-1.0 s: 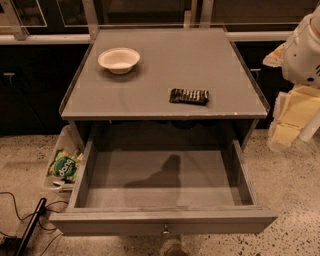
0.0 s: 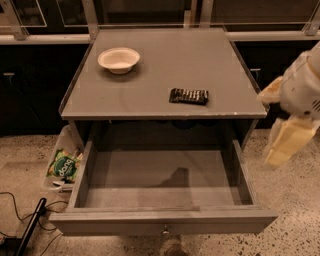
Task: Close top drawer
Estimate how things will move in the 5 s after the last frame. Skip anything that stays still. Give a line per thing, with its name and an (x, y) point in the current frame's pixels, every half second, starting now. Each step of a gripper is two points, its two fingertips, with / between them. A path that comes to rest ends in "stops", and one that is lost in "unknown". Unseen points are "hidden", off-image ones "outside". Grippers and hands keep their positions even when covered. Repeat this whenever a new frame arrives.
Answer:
gray wooden drawer with metal knob: (164, 181) (164, 181) (164, 181) (164, 181) (164, 181) (164, 181) (164, 181) (164, 181) (164, 181) (164, 166) (163, 152)
white robot gripper with yellow fingers: (258, 98)/(268, 164) (250, 155)/(258, 188) (249, 194)/(250, 199) (242, 206)/(244, 211) (230, 217)/(231, 222) (219, 226)/(220, 231) (216, 227)/(218, 233) (214, 229)/(216, 235) (212, 221)/(218, 254) (211, 197)/(220, 242) (209, 173)/(210, 201)

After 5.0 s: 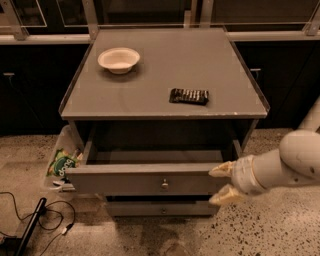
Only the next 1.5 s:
white robot gripper with yellow fingers: (209, 173)/(210, 201) (210, 171)/(211, 190) (210, 169)/(211, 179) (210, 168)/(211, 171)

